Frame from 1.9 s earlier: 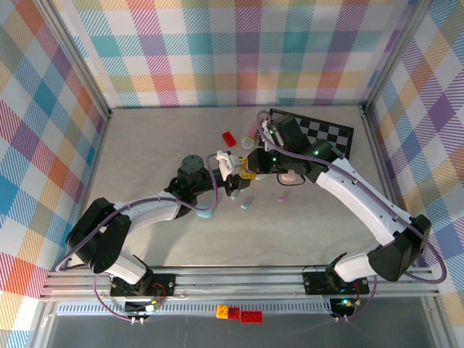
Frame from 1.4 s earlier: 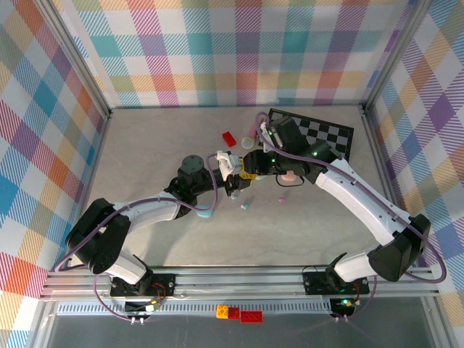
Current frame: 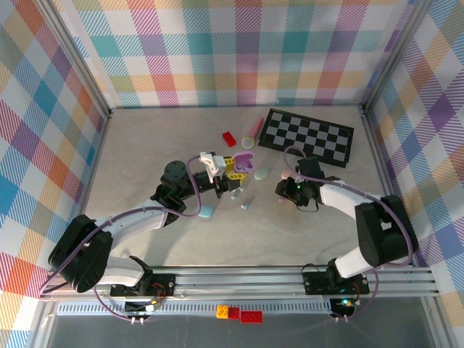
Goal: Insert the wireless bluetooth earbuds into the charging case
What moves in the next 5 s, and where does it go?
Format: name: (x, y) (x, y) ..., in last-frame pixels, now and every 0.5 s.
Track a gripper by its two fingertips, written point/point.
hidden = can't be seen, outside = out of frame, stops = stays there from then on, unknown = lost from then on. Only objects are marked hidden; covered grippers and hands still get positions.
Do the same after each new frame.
purple charging case: (243, 162) (240, 163) (240, 164) (233, 162) (207, 154) (204, 153) (204, 153) (204, 154) (216, 157) (238, 163) (248, 171)
purple earbud: (239, 167) (236, 169) (236, 169) (230, 167) (204, 160) (201, 159) (201, 159) (202, 159) (214, 162) (234, 167) (243, 174)
purple earbud: (281, 199) (281, 200) (278, 202) hidden hidden hidden hidden hidden hidden hidden (253, 176)
robot's left gripper: (242, 164)/(246, 172) (239, 166)/(242, 174) (239, 167)/(243, 176) (234, 165)/(238, 173) (207, 159)/(213, 165) (202, 158)/(208, 163) (203, 159)/(209, 164) (203, 159)/(209, 164) (215, 162)/(220, 168) (238, 167)/(241, 175) (249, 174)/(251, 183)
robot's right gripper: (278, 192)/(287, 197) (274, 189)/(284, 193) (273, 200)/(281, 204) (273, 199)/(285, 200) (277, 203)/(287, 199) (275, 203)/(282, 197) (278, 202)/(282, 198) (279, 201)/(282, 199) (277, 190)/(281, 189) (267, 175)/(270, 174) (258, 175)/(260, 174)

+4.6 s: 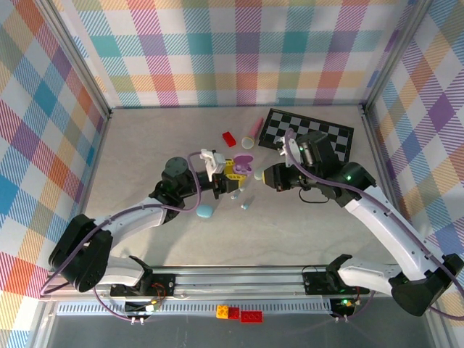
purple charging case: (243, 164) (249, 173) (249, 174) (248, 173) (247, 172) (247, 170) (248, 169) (248, 170) (247, 166) (246, 161) (252, 165)
purple earbud: (239, 168) (244, 175) (243, 177) (243, 176) (243, 175) (242, 173) (243, 173) (244, 173) hidden hidden hidden
robot's left gripper: (242, 168)/(245, 176) (248, 176)/(251, 185) (248, 178)/(250, 186) (247, 177)/(249, 185) (247, 176)/(249, 184) (247, 174)/(249, 182) (247, 173)/(249, 182) (247, 170)/(250, 179) (246, 161)/(249, 169) (246, 156)/(249, 165) (241, 155)/(251, 179)
robot's right gripper: (264, 175)/(267, 175) (258, 174)/(260, 174) (256, 173)/(259, 172) (255, 173)/(257, 173) (254, 174)/(257, 174) (251, 174)/(260, 173) (256, 158)/(262, 158) (251, 161)/(254, 161) (251, 157)/(260, 161) (247, 155)/(248, 157) (268, 157)/(270, 159)

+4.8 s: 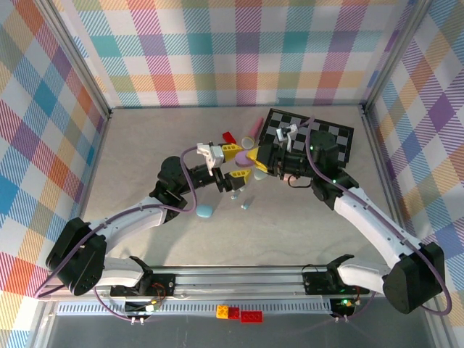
purple charging case: (245, 159) (261, 174) (278, 190) (294, 205) hidden (294, 205) stops
blue charging case: (204, 211) (204, 211) (204, 211) (204, 211) (204, 211) (204, 211) (203, 210) (203, 210) (204, 207) (238, 177) (241, 179)
robot's left gripper: (244, 151)/(251, 170) (232, 167)/(244, 192) (225, 175)/(238, 199) (212, 169)/(231, 184) (171, 170)/(192, 163) (166, 171)/(187, 161) (163, 170)/(184, 160) (164, 170)/(184, 161) (166, 167)/(187, 161) (193, 154)/(212, 165) (228, 170)/(233, 191)
robot's right gripper: (250, 155)/(250, 158) (286, 176)/(287, 179) (290, 198)/(292, 201) (291, 182)/(307, 191) (236, 209)/(250, 192) (211, 218)/(216, 197) (206, 219)/(208, 205) (207, 217)/(208, 208) (209, 214)/(210, 206) (239, 187)/(242, 179) (250, 183)/(253, 175)

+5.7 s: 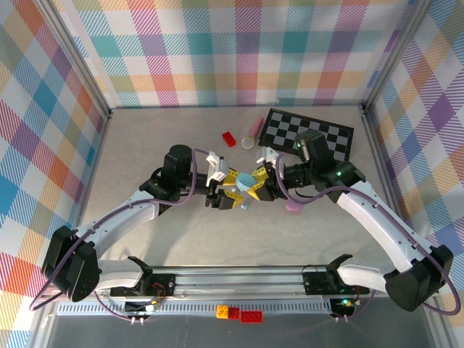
robot's left gripper: (244, 183)/(243, 199) (245, 183)/(245, 198) (246, 184)/(245, 196) (247, 184)/(246, 196) (247, 184)/(246, 197) (247, 185)/(246, 196) (247, 187)/(246, 195) (247, 186)/(246, 195) (247, 183)/(246, 192) (247, 180)/(246, 188) (247, 177)/(246, 186)
robot's right gripper: (249, 191)/(250, 182) (248, 193)/(249, 185) (249, 193)/(250, 185) (249, 192)/(250, 184) (249, 192)/(250, 183) (249, 192)/(250, 184) (249, 195)/(251, 180) (251, 187)/(255, 173) (252, 179)/(258, 166) (254, 167)/(263, 155) (248, 171)/(258, 156)

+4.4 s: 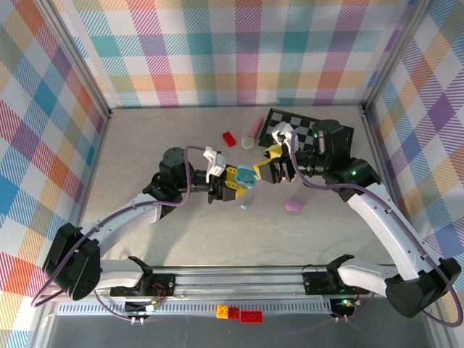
blue charging case: (246, 177) (245, 175) (243, 171) (232, 158) (229, 154) stops
blue earbud: (244, 207) (244, 207) (244, 207) (244, 207) (244, 207) (244, 207) (243, 207) (239, 206) (235, 202) stops
robot's left gripper: (247, 180)/(247, 189) (247, 177)/(246, 186) (245, 176)/(245, 184) (234, 164)/(235, 171) (230, 158)/(231, 166) stops
robot's right gripper: (255, 167)/(263, 155) (248, 174)/(257, 158) (249, 167)/(260, 155) (260, 170)/(269, 158) (259, 188)/(267, 193) (246, 204)/(252, 208) (242, 204)/(248, 208) (238, 202)/(242, 205) (235, 199)/(239, 202) stops

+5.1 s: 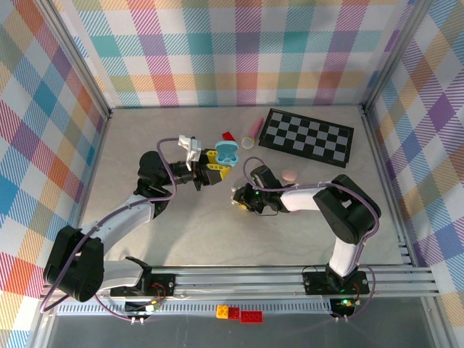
blue charging case: (226, 153) (226, 153) (226, 153) (225, 153) (223, 153) (215, 150) (198, 141) (184, 134) (177, 131) stops
robot's left gripper: (229, 159)/(230, 166) (229, 159)/(230, 167) (229, 159)/(230, 167) (228, 159)/(229, 167) (226, 159)/(228, 167) (218, 156)/(220, 163) (201, 146)/(206, 151) (183, 138)/(188, 141) stops
robot's right gripper: (235, 200)/(239, 203) (240, 203)/(244, 206) (246, 201)/(250, 201) (241, 201)/(251, 203) (239, 204)/(248, 208) (233, 198)/(240, 201) (240, 197)/(249, 197) (232, 199)/(241, 196) (233, 203)/(241, 199) (235, 205)/(241, 201) (238, 204)/(242, 201)

